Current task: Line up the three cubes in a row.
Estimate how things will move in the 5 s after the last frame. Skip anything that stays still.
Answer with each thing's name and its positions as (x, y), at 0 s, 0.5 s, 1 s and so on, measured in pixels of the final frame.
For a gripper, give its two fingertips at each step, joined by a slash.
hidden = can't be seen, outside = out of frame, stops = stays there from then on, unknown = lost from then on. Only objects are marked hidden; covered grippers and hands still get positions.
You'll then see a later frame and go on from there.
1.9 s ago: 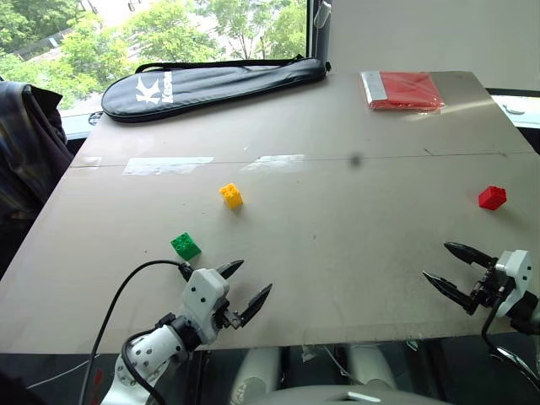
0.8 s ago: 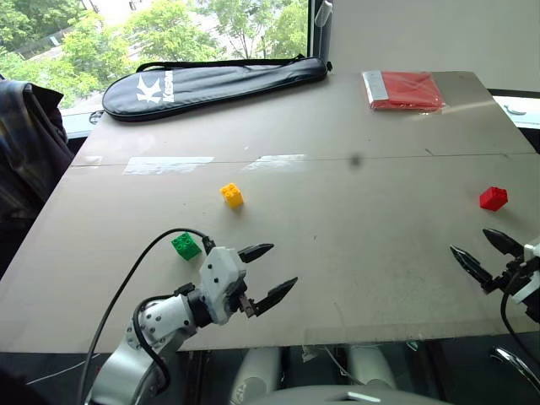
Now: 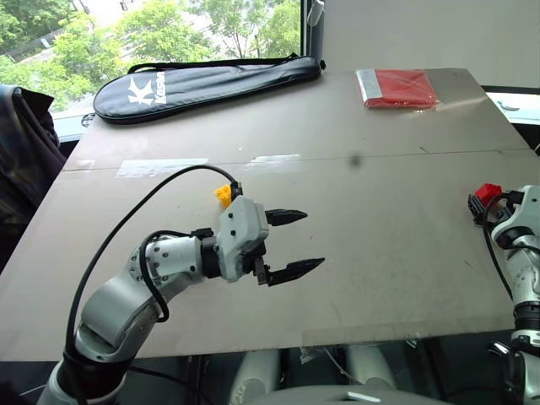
red cube: (488, 196) (476, 193) (409, 232) (384, 247) (383, 240) (384, 238) (390, 240) stops
green cube: hidden hidden (181, 248) (181, 248) (181, 248) (181, 248) (185, 245) (187, 244) (188, 243) (190, 242) (195, 238)
left gripper: (308, 215)/(325, 258) (316, 210)/(333, 258) (311, 232)/(323, 283) (303, 236)/(314, 285) (299, 241)/(312, 289) (285, 248)/(303, 292) (240, 250)/(270, 274) (187, 254)/(226, 255) (170, 248)/(210, 241) (179, 241)/(208, 236) (185, 239)/(209, 235)
right gripper: (501, 193)/(469, 195) (486, 191)/(463, 192) (408, 224)/(401, 241) (380, 235)/(378, 259) (374, 223)/(378, 258) (383, 209)/(386, 249) (397, 210)/(398, 253) (402, 214)/(402, 260) (400, 219)/(401, 267) (398, 223)/(402, 275) (408, 226)/(409, 277)

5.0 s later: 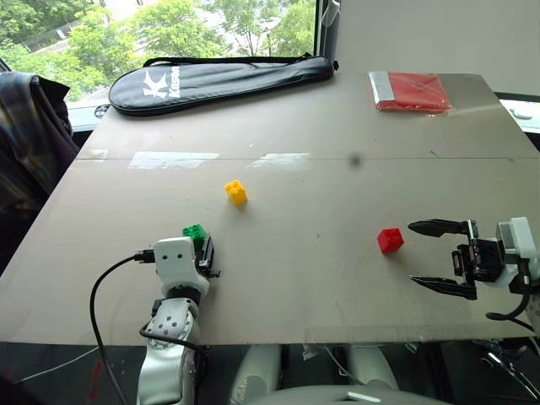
green cube: (195, 238) (262, 240) (329, 242) (344, 241) (342, 240) (342, 240) (342, 240) (348, 240) (358, 242) stops
left gripper: (185, 239)/(209, 235) (258, 236)/(272, 244) (332, 234)/(334, 253) (349, 229)/(348, 256) (348, 222)/(346, 258) (346, 221)/(348, 257) (340, 227)/(350, 262) (347, 231)/(353, 252) (355, 235)/(360, 252) (357, 235)/(363, 253) (357, 226)/(364, 261)
right gripper: (408, 226)/(409, 277) (413, 227)/(411, 276) (419, 228)/(413, 276) (429, 231)/(420, 276) (431, 232)/(423, 275) (432, 232)/(423, 276) (435, 236)/(426, 279) (438, 238)/(427, 281) (439, 240)/(430, 282) stops

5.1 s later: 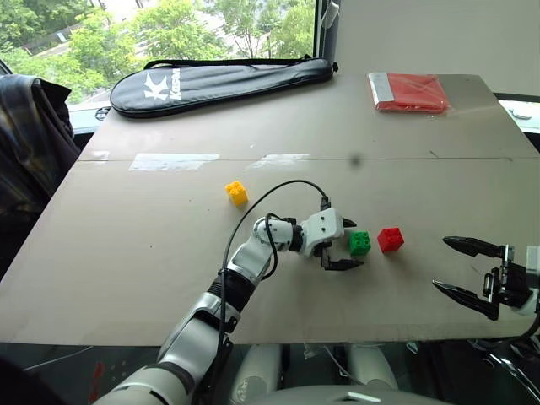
yellow cube: (235, 192) (235, 192) (240, 192) (240, 192) (242, 191) (249, 191) (319, 242) (329, 242) stops
left gripper: (357, 224)/(364, 262) (314, 224)/(330, 260) (232, 212)/(265, 230) (214, 201)/(255, 201) (228, 192)/(267, 192) (239, 194)/(259, 193) (317, 235)/(321, 252) (327, 234)/(329, 252) (327, 235)/(328, 254) (321, 230)/(324, 267) (269, 242)/(290, 271)
right gripper: (442, 239)/(432, 282) (441, 232)/(431, 276) (437, 228)/(429, 272) (437, 218)/(426, 260) (438, 213)/(425, 254) (445, 213)/(430, 252) (443, 214)/(429, 255) (444, 223)/(428, 262) (444, 221)/(428, 262) (443, 222)/(426, 262) (453, 250)/(436, 282)

